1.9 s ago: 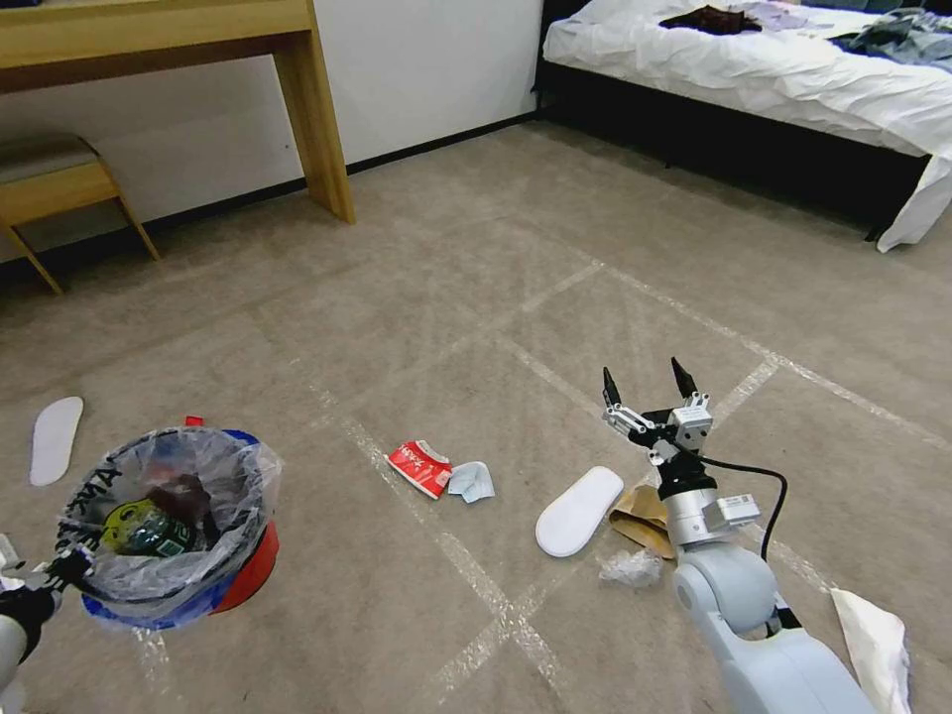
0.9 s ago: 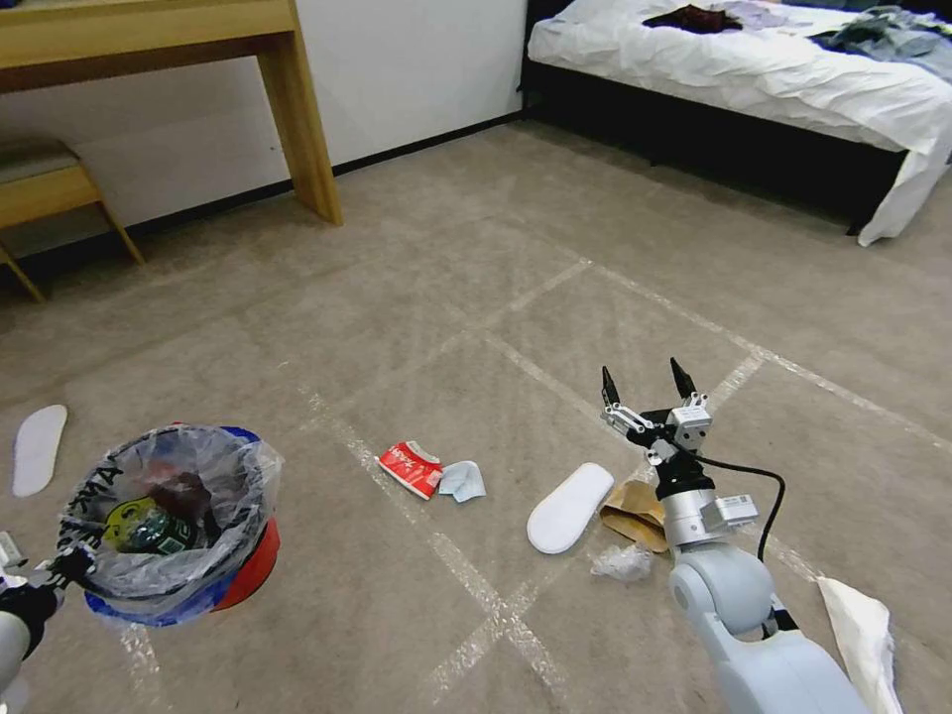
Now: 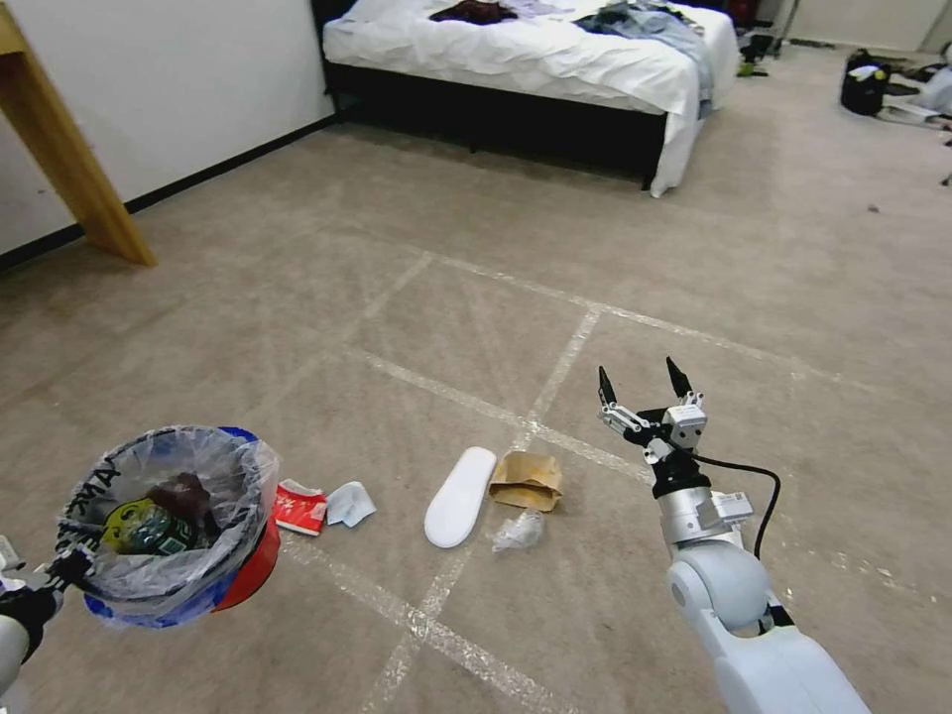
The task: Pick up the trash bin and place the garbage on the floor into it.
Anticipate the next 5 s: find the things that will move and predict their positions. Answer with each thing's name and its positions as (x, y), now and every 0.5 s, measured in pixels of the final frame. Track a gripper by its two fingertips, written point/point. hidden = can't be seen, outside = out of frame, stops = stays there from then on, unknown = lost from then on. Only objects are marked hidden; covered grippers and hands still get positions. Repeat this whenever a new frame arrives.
crumpled clear plastic: (519, 531) (516, 532) (516, 534) (516, 537) (516, 537) (516, 537) (515, 536) (517, 527) (526, 506) (535, 485) (454, 376)
robot's left gripper: (97, 536)/(97, 536) (81, 546)/(82, 545) (76, 550)/(77, 550) (81, 550)/(82, 549) (88, 547)/(88, 547) (88, 551)/(88, 551) (88, 555)/(89, 554) (90, 555)/(90, 554) (93, 556)/(94, 555) (99, 546)/(100, 546) (118, 534)/(118, 534)
robot's right gripper: (671, 362)/(604, 369) (667, 362)/(600, 371) (664, 362)/(597, 372) (669, 365)/(602, 372) (623, 509)/(571, 491) (569, 559)/(522, 535) (556, 551)/(512, 532) (540, 546)/(505, 532) (527, 541)/(516, 537) (541, 499)/(541, 499) (469, 370)/(469, 370)

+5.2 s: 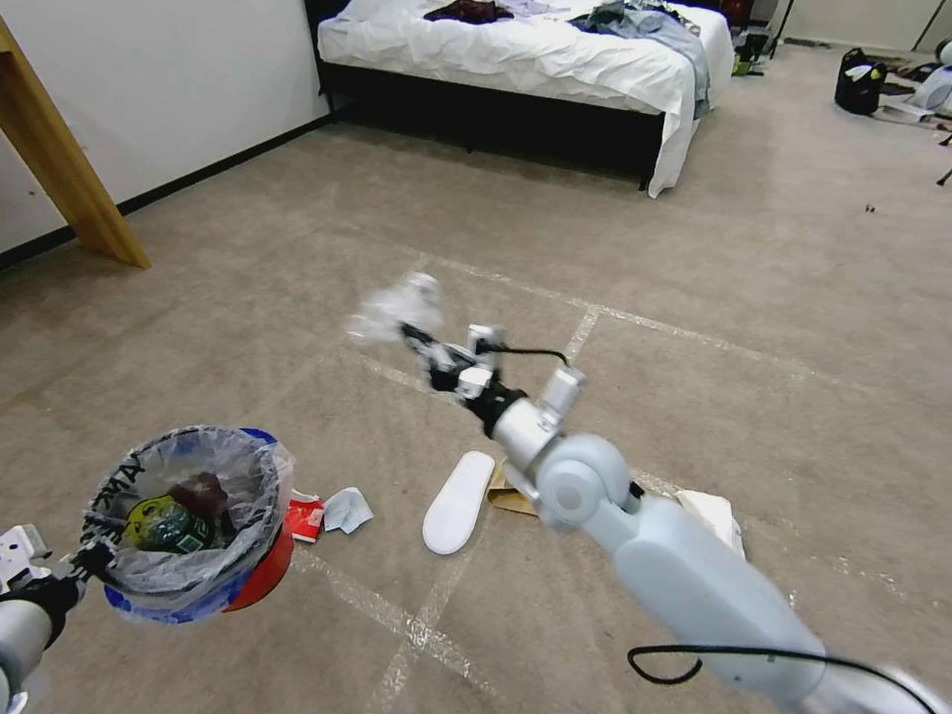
crumpled clear plastic: (397, 309) (236, 384) (193, 455) (202, 468) (207, 458) (218, 460) (227, 471) (228, 487) (227, 494) stops
robot's right gripper: (399, 324)/(399, 324) (218, 418)/(218, 418) (216, 472)/(216, 472) (218, 480)/(216, 482) (235, 458)/(197, 488) (238, 455)/(175, 510) (239, 426)/(176, 481) (222, 395)/(152, 446) (215, 350)/(136, 387) (320, 274)/(249, 283) (473, 294)/(417, 292)

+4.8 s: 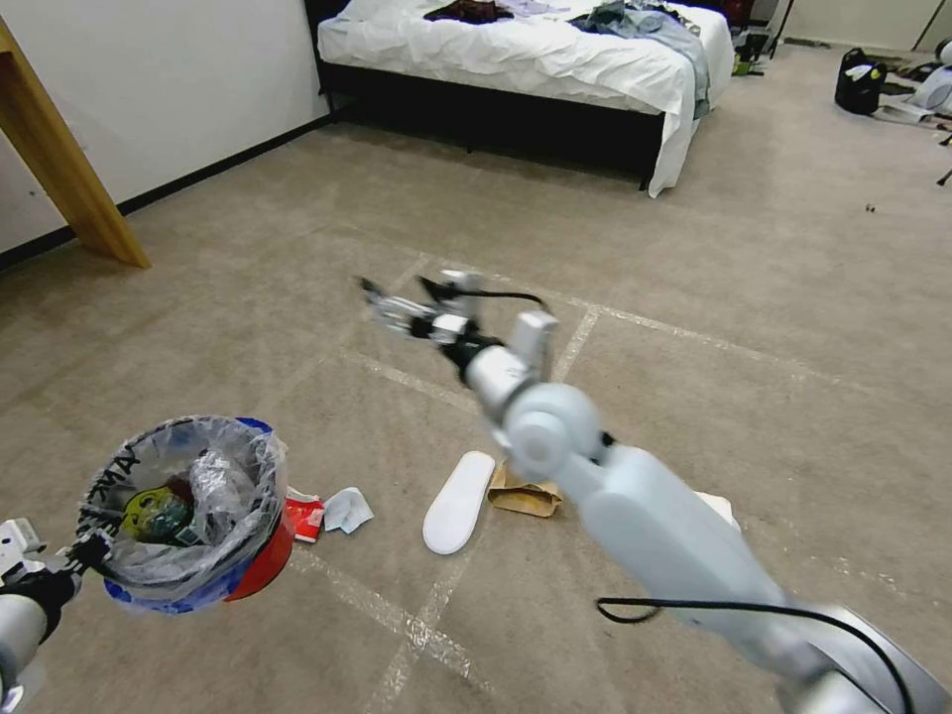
red and blue lined trash bin: (184, 513) (190, 519) (198, 522) (198, 526) (195, 530) (192, 532) (189, 537) stops
crumpled clear plastic: (220, 491) (226, 497) (232, 503) (233, 508) (229, 511) stops
robot's left gripper: (116, 522)/(117, 522) (122, 528)/(123, 527) (129, 531)/(129, 531) (130, 536)/(130, 536) (125, 538)/(126, 538) (123, 542)/(123, 542) stops
robot's right gripper: (402, 274)/(340, 274) (568, 346)/(510, 345) (653, 344)/(590, 340) (671, 425)/(608, 413) (631, 492)/(581, 472) (599, 504)/(553, 489) (586, 492)/(542, 481) (570, 487)/(527, 477) (557, 488)/(526, 482) (548, 487)/(539, 486) (547, 480)/(547, 480)

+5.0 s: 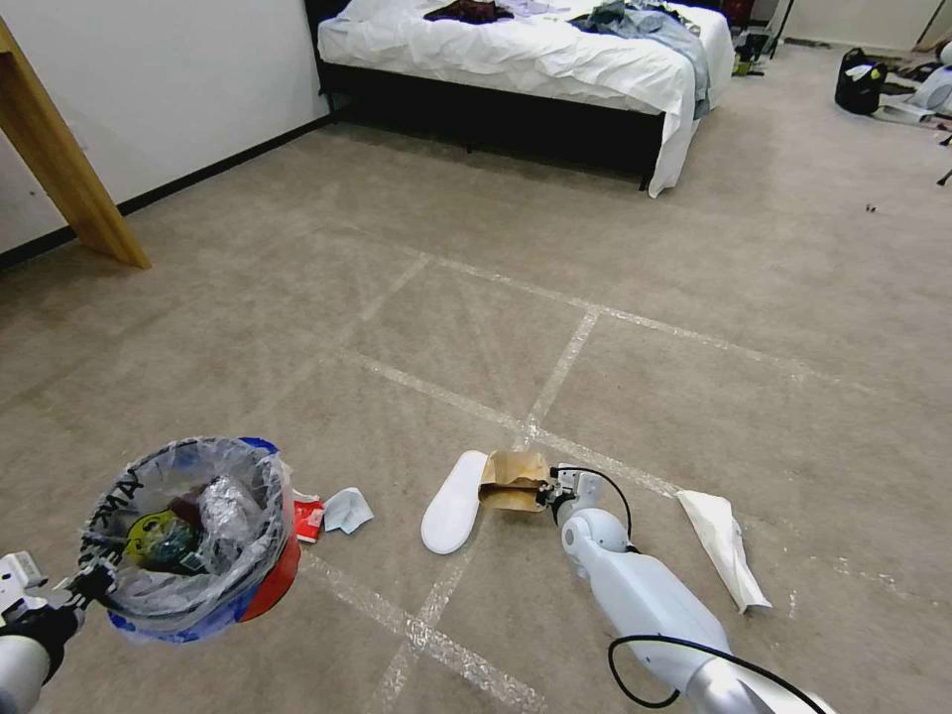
red and blue lined trash bin: (190, 540) (204, 521) (211, 516) (212, 514) (214, 512) (215, 510) (215, 511) stops
crumpled clear plastic: (228, 518) (245, 500) (251, 497) hidden hidden hidden hidden hidden hidden hidden hidden
brown paper bag: (515, 480) (524, 369) (446, 287) (325, 372) (205, 457) (176, 494) (198, 488) (212, 485) (215, 498) (211, 511) (218, 512)
robot's left gripper: (120, 549)/(120, 548) (135, 528)/(135, 527) (143, 520)/(143, 520) stops
robot's right gripper: (547, 480)/(547, 480) (558, 368)/(558, 368) (486, 280)/(486, 280) (305, 299)/(305, 299) (208, 415)/(207, 416) (232, 443)/(232, 444) (250, 437)/(250, 437) (260, 434)/(260, 435) (258, 448)/(258, 449) (252, 461)/(251, 462) (255, 454)/(251, 460)

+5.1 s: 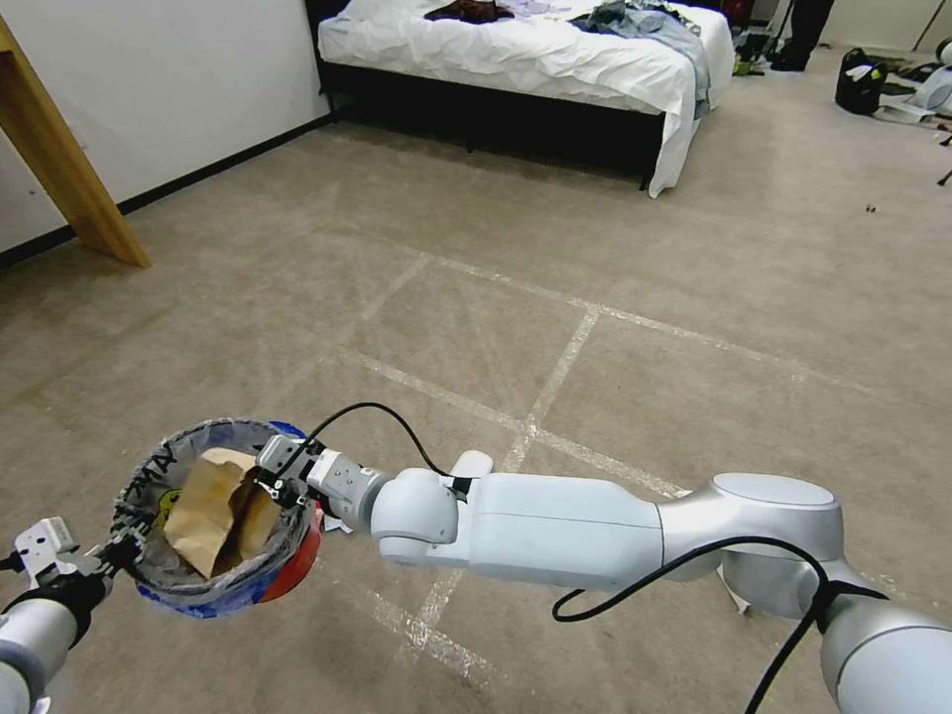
red and blue lined trash bin: (216, 518) (216, 519) (216, 519) (215, 518) (214, 517) (210, 518) (195, 523) (176, 527) (168, 531) (171, 528) (174, 518)
crumpled clear plastic: hidden hidden hidden hidden hidden hidden (247, 509) (228, 512) (220, 515) (222, 515) hidden
brown paper bag: (220, 512) (228, 507) (225, 506) (222, 509) (219, 512) (215, 515) (201, 519) (183, 524) (174, 528) (177, 525) (180, 515)
robot's left gripper: (149, 519)/(150, 519) (149, 522)/(150, 522) (148, 522)/(149, 521) (149, 520)/(149, 520) (152, 522)/(153, 522) (142, 521)/(143, 520) (127, 525)/(128, 525) (105, 535)/(106, 535) (94, 544)/(95, 543) (96, 540)/(97, 539) (102, 529)/(102, 528)
robot's right gripper: (258, 447)/(249, 460) (266, 412)/(230, 458) (254, 401)/(202, 468) (265, 422)/(216, 492) (274, 438)/(229, 510) (283, 296)/(209, 349) (510, 219)/(445, 228) (687, 286)/(622, 286) (699, 355)/(634, 353) (680, 372)/(617, 372) (683, 376)/(616, 373)

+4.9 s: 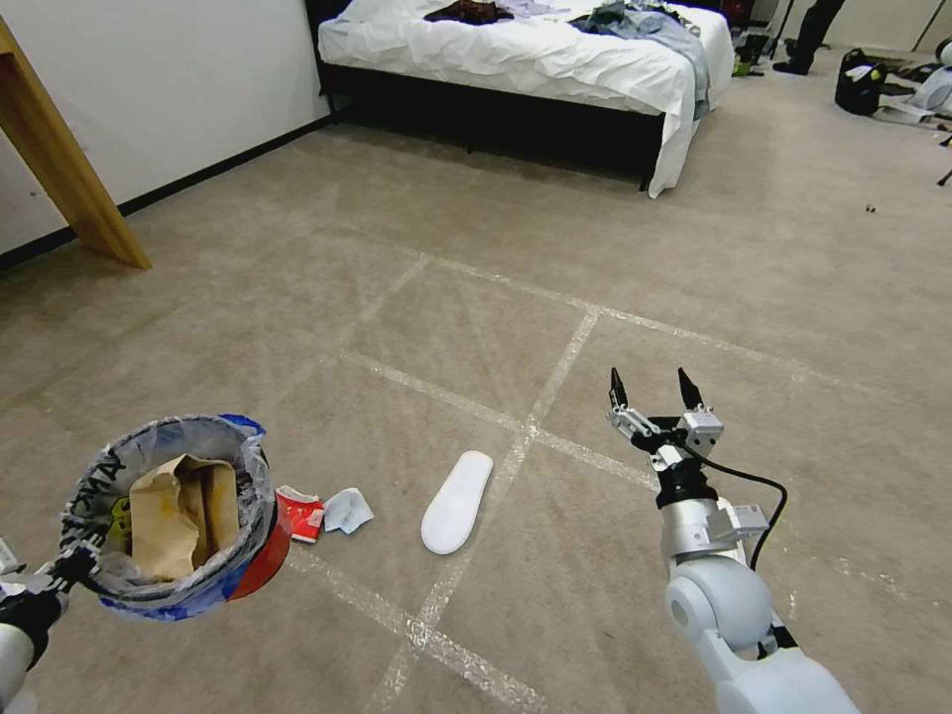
red and blue lined trash bin: (176, 518) (167, 519) (164, 524) (161, 528) (154, 535) (146, 539) (147, 537) (149, 535) (156, 531) stops
crumpled clear plastic: hidden (219, 503) (216, 507) (213, 511) (206, 517) (200, 521) (201, 519) (204, 517) (211, 513) stops
brown paper bag: (181, 515) (174, 516) (171, 522) (168, 527) (160, 534) (153, 538) (155, 535) (158, 532) (165, 529) stops
robot's left gripper: (103, 530)/(103, 529) (94, 532)/(94, 532) (92, 538)/(93, 537) (91, 543)/(91, 543) (80, 552)/(80, 552) (71, 556)/(72, 556) (72, 552)/(72, 552) (77, 549)/(78, 549) (83, 547)/(83, 546) stops
robot's right gripper: (684, 373)/(617, 372) (645, 368)/(583, 363) (620, 374)/(561, 369) (564, 470)/(521, 447) (531, 535)/(489, 514) (502, 532)/(461, 518) (481, 530)/(441, 518) (478, 529)/(437, 520) (479, 527)/(438, 519) (474, 527)/(435, 521) (461, 528)/(424, 524)

